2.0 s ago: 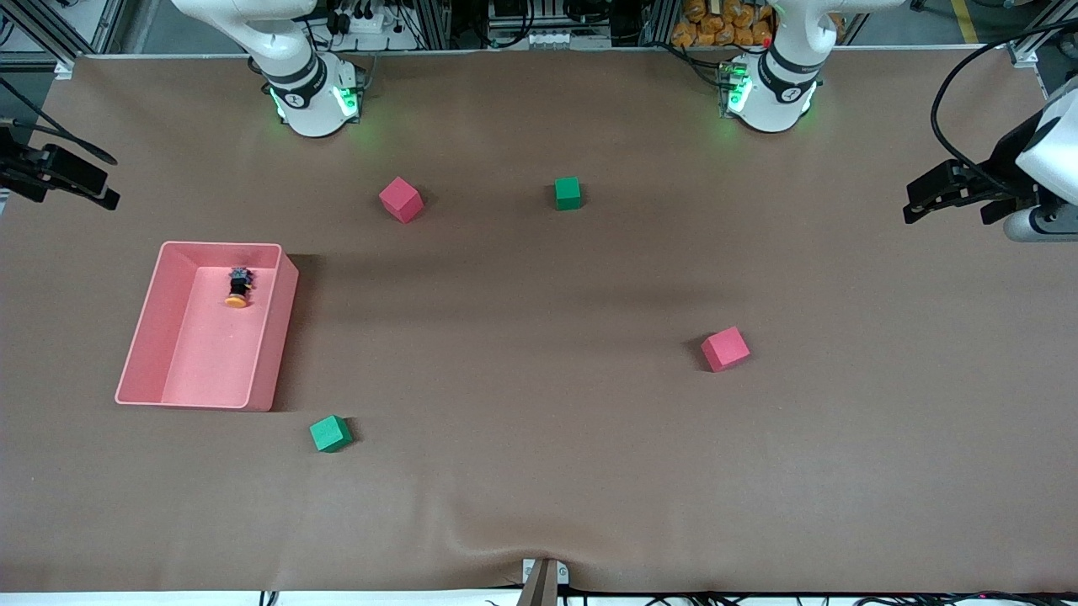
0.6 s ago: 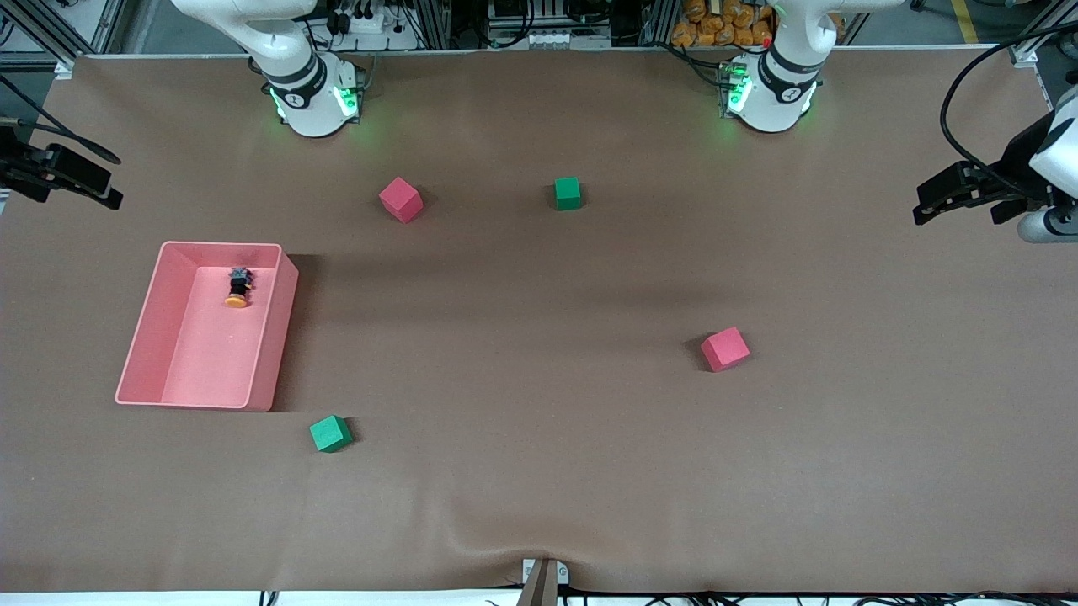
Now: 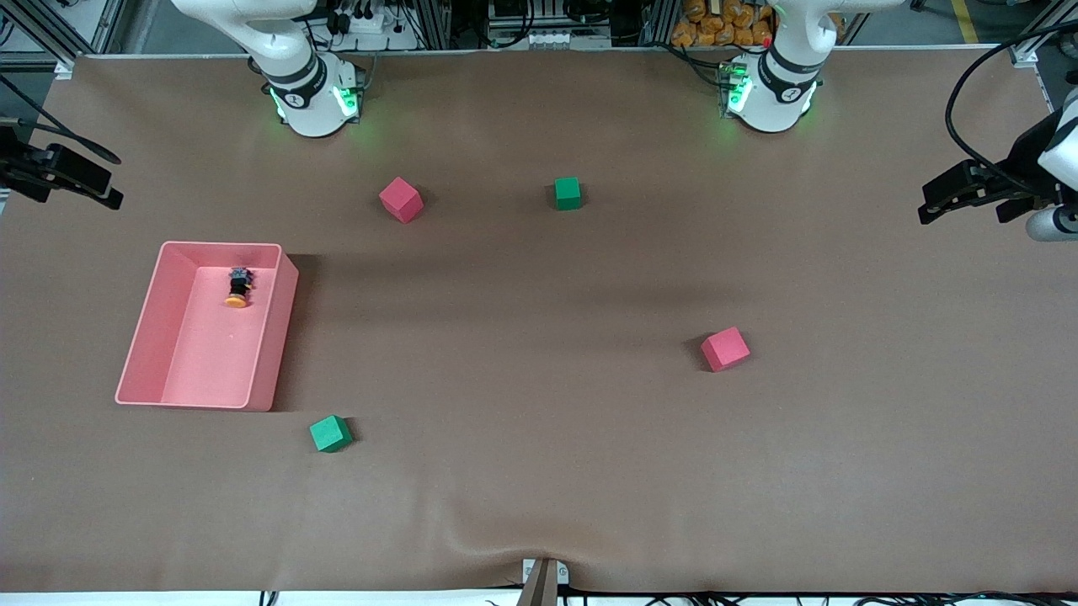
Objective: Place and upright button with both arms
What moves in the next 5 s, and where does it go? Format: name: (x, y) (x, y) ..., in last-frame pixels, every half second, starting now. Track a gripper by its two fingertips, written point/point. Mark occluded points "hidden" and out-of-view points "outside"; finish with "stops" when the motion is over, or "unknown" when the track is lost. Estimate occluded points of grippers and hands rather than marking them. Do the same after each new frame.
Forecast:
robot's right gripper: (50, 196)/(117, 202) (52, 196)/(119, 202) (52, 196)/(119, 203) (52, 196)/(119, 203) (52, 196)/(119, 203) (53, 196)/(120, 202) (98, 218)/(159, 225) (121, 232)/(181, 240) (167, 260)/(218, 265) (188, 248)/(234, 251) (205, 274)/(248, 274)

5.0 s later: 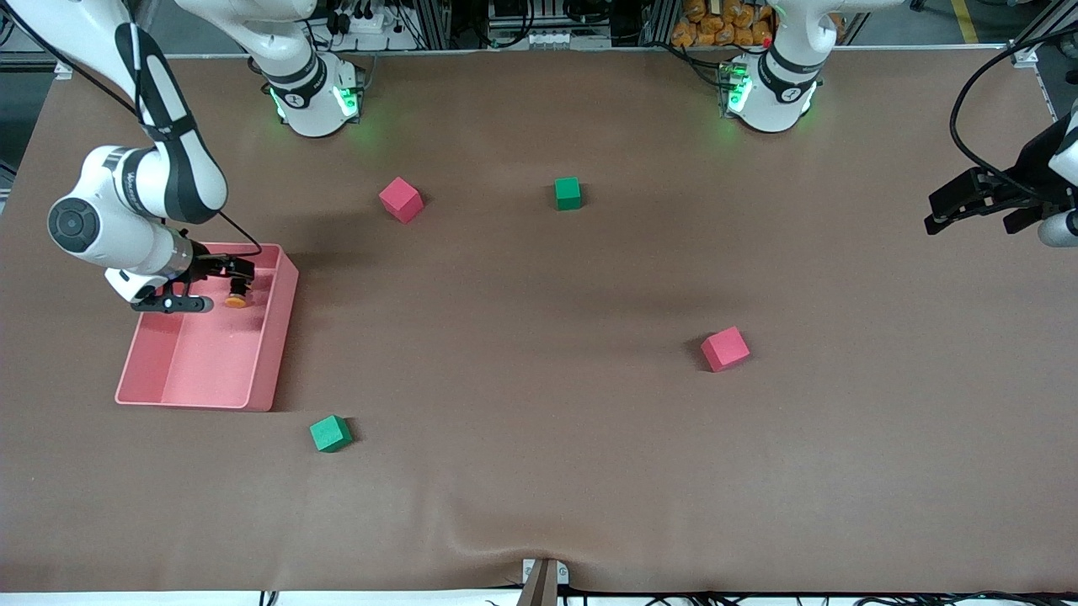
black push button with orange cap: (239, 288) (239, 288) (239, 288) (239, 288) (239, 288) (239, 288) (242, 286) (238, 291) (229, 300) (211, 311) (319, 319)
robot's left gripper: (931, 229)/(1004, 227) (934, 234)/(1009, 231) (950, 233)/(1025, 232) (951, 233)/(1026, 232) (965, 233)/(1041, 231) (966, 232)/(1042, 231) (966, 232)/(1042, 231) (963, 232)/(1039, 231) (965, 232)/(1041, 231) (968, 232)/(1044, 231) (978, 233)/(1053, 230)
robot's right gripper: (205, 274)/(248, 274) (209, 291)/(252, 289) (214, 293)/(256, 290) (215, 287)/(256, 286) (218, 282)/(259, 282) (221, 279)/(261, 278) (231, 278)/(258, 278) (237, 277)/(255, 277) (221, 292)/(240, 292) (196, 303)/(217, 300) (311, 311)/(331, 302)

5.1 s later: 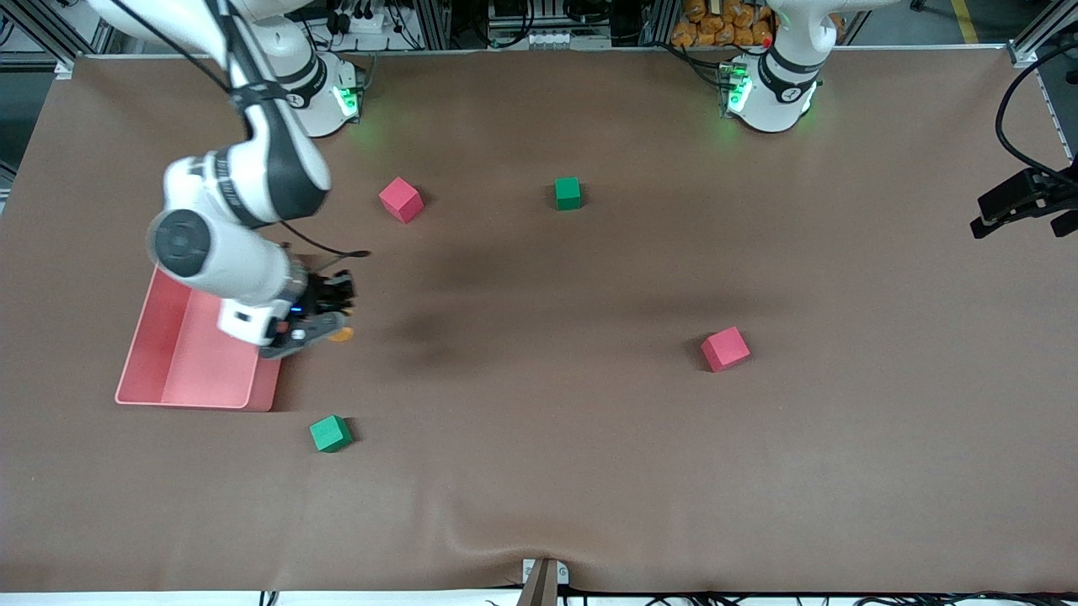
black push button with orange cap: (339, 320) (456, 315) (571, 292) (585, 296) (595, 300) (596, 301) hidden hidden (596, 301) hidden hidden
robot's left gripper: (978, 233)/(1053, 230) (976, 233)/(1051, 230) (933, 238)/(1007, 240) (843, 268)/(909, 276) (790, 283)/(851, 289) (768, 301)/(825, 305) (739, 301)/(795, 307) (702, 297)/(756, 305) (654, 294)/(704, 303) (598, 284)/(645, 294) (580, 279)/(623, 291)
robot's right gripper: (330, 312)/(350, 303) (451, 314)/(470, 306) (559, 283)/(578, 278) (580, 298)/(599, 295) (587, 293)/(606, 292) (583, 291)/(626, 287) (556, 303)/(602, 302) (457, 324)/(507, 320) (318, 291)/(369, 289) (151, 265)/(210, 258) (44, 222)/(114, 217)

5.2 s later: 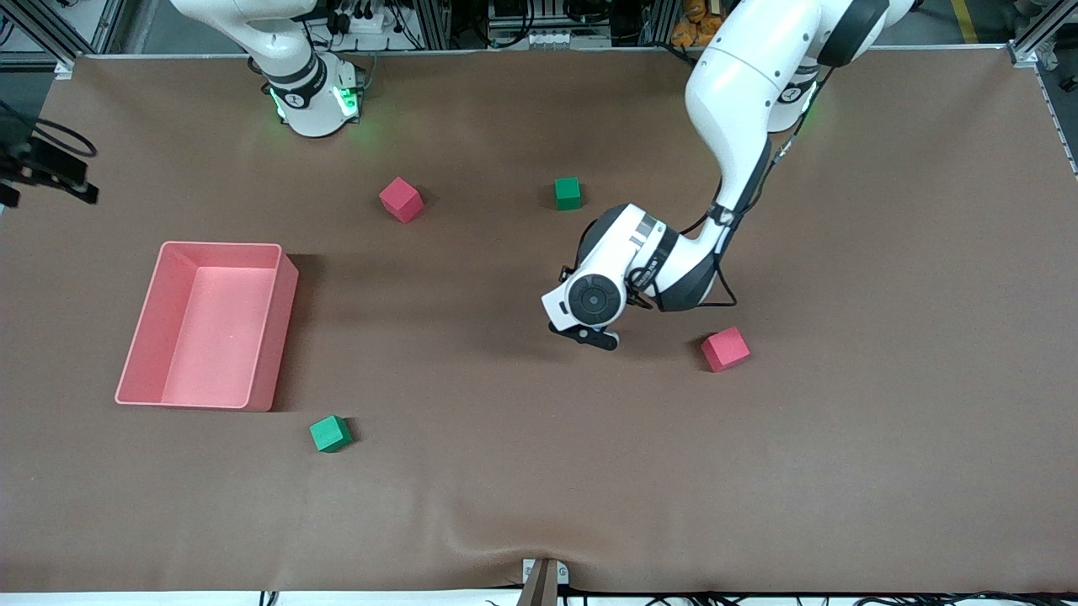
robot's left gripper: (579, 277)/(620, 289) (582, 278)/(614, 287) (586, 281)/(615, 287) (587, 286)/(611, 291) (586, 290)/(605, 291) (572, 309)/(591, 307) (574, 354)/(594, 350) (578, 374)/(597, 367) (572, 386)/(592, 379) (559, 382)/(579, 374) (550, 377)/(570, 368)
robot's right gripper: (22, 202)/(95, 198) (2, 181)/(74, 185) (10, 176)/(80, 184) (4, 174)/(76, 182) (9, 176)/(81, 183) stops

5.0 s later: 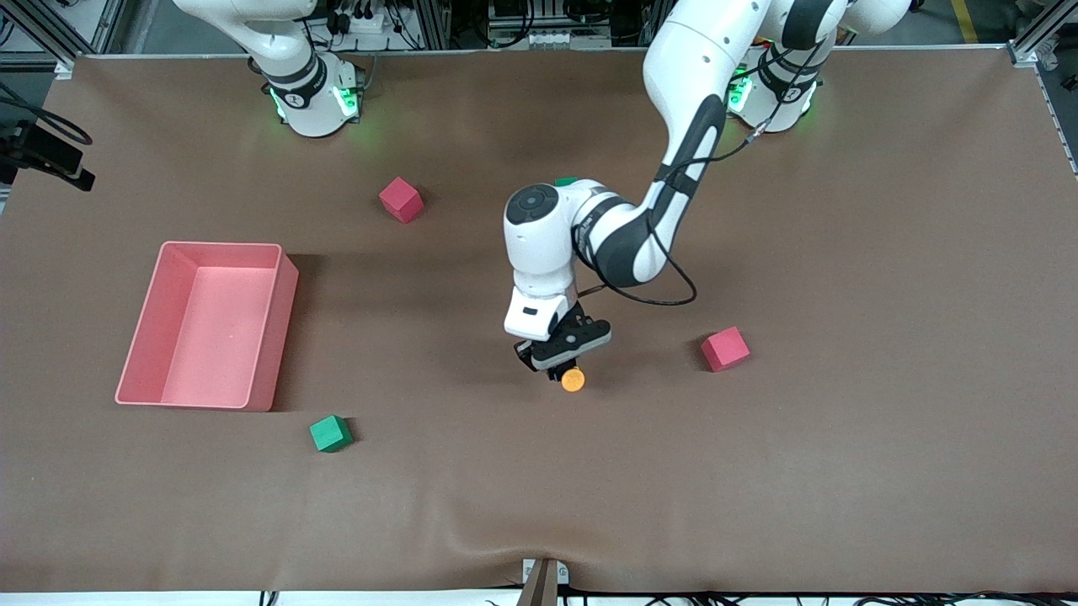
black push button with orange cap: (571, 379) (559, 370) (546, 360) (550, 352) (557, 345) stops
robot's left gripper: (550, 377)/(570, 368) (538, 370)/(557, 362) (531, 368)/(550, 360) (535, 358)/(553, 350) (547, 358)/(564, 349) (552, 358)/(569, 349) (547, 357)/(573, 343) (515, 328)/(553, 308) (505, 270)/(551, 247) (642, 270)/(707, 251) (845, 278)/(921, 263)

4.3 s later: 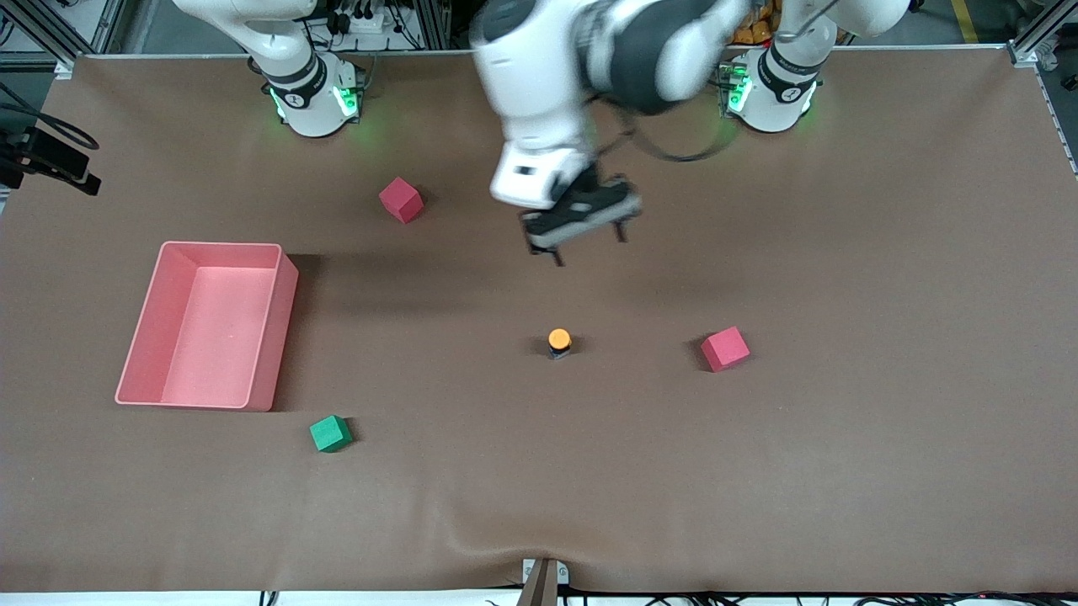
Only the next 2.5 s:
robot's left gripper: (563, 264)/(619, 241) (757, 278)/(828, 261) (907, 273)/(987, 262) (961, 219)/(1042, 211) (956, 195)/(1033, 187) (959, 195)/(1037, 187)

